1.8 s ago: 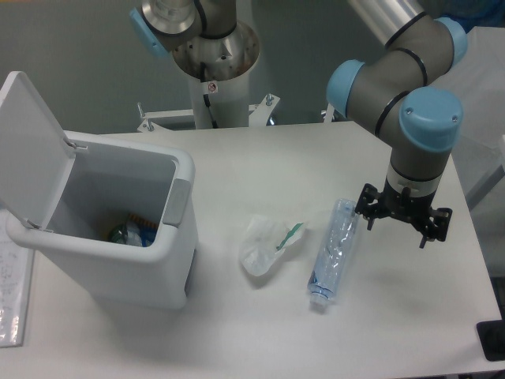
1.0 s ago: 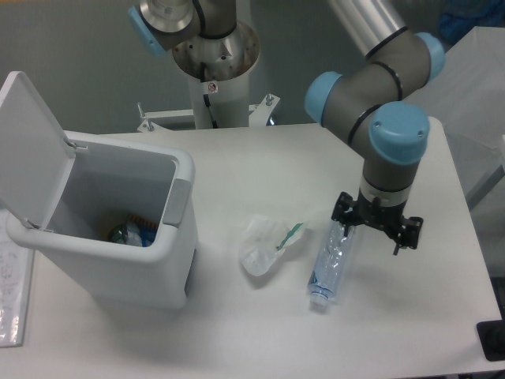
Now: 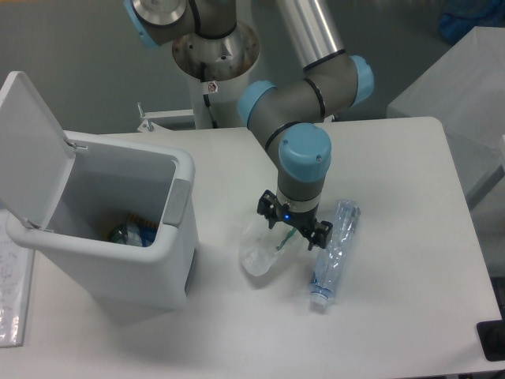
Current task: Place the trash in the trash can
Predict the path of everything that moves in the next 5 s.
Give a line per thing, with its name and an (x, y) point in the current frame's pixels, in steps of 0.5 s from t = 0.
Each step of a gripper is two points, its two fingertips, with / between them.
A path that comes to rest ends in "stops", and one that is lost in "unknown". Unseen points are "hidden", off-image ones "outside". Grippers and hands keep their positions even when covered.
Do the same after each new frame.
crumpled white plastic wrapper: (268, 246) (266, 246) (264, 246) (266, 243) (259, 240) (235, 237) (212, 233) (174, 226) (130, 217) (130, 228) (130, 230)
gripper: (311, 246)/(274, 225) (300, 246)/(273, 230) (288, 239)/(288, 239) (293, 234)/(293, 234) (302, 235)/(302, 235) (310, 247)/(310, 247) (275, 231)/(275, 231) (177, 206)/(177, 206) (152, 202)/(105, 169) (207, 217)/(151, 185) (322, 273)/(268, 253)

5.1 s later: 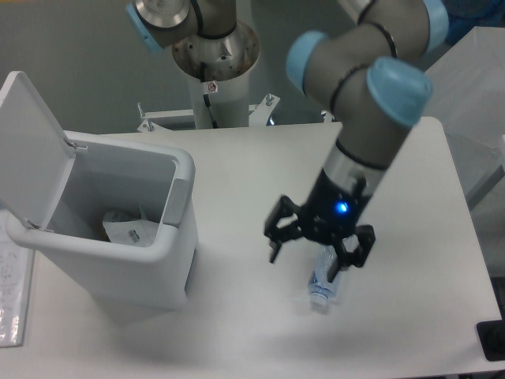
clear plastic bottle: (334, 252) (334, 252) (334, 253) (334, 254) (334, 256) (334, 256) (333, 256) (333, 252) (335, 267) (318, 267) (247, 242)
gripper: (330, 278)/(276, 260) (340, 291)/(293, 278) (344, 302)/(299, 289) (340, 309)/(300, 297) (334, 310)/(300, 298) (333, 306)/(302, 295) (316, 301)/(316, 301) (317, 302)/(317, 302) (328, 299)/(328, 299) (318, 288)/(318, 288) (242, 259)/(242, 259)

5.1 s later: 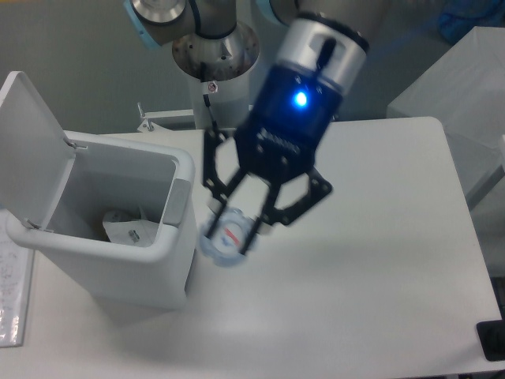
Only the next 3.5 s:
clear plastic bottle: (229, 235) (150, 188) (108, 195) (116, 210) (127, 225) (121, 239) stops
gripper: (224, 242)/(224, 242) (142, 180)/(142, 180) (93, 190)/(93, 190) (96, 208)/(96, 208) (122, 226)/(93, 192) (174, 224)/(130, 182) (333, 246)/(278, 222) (410, 270)/(354, 255)

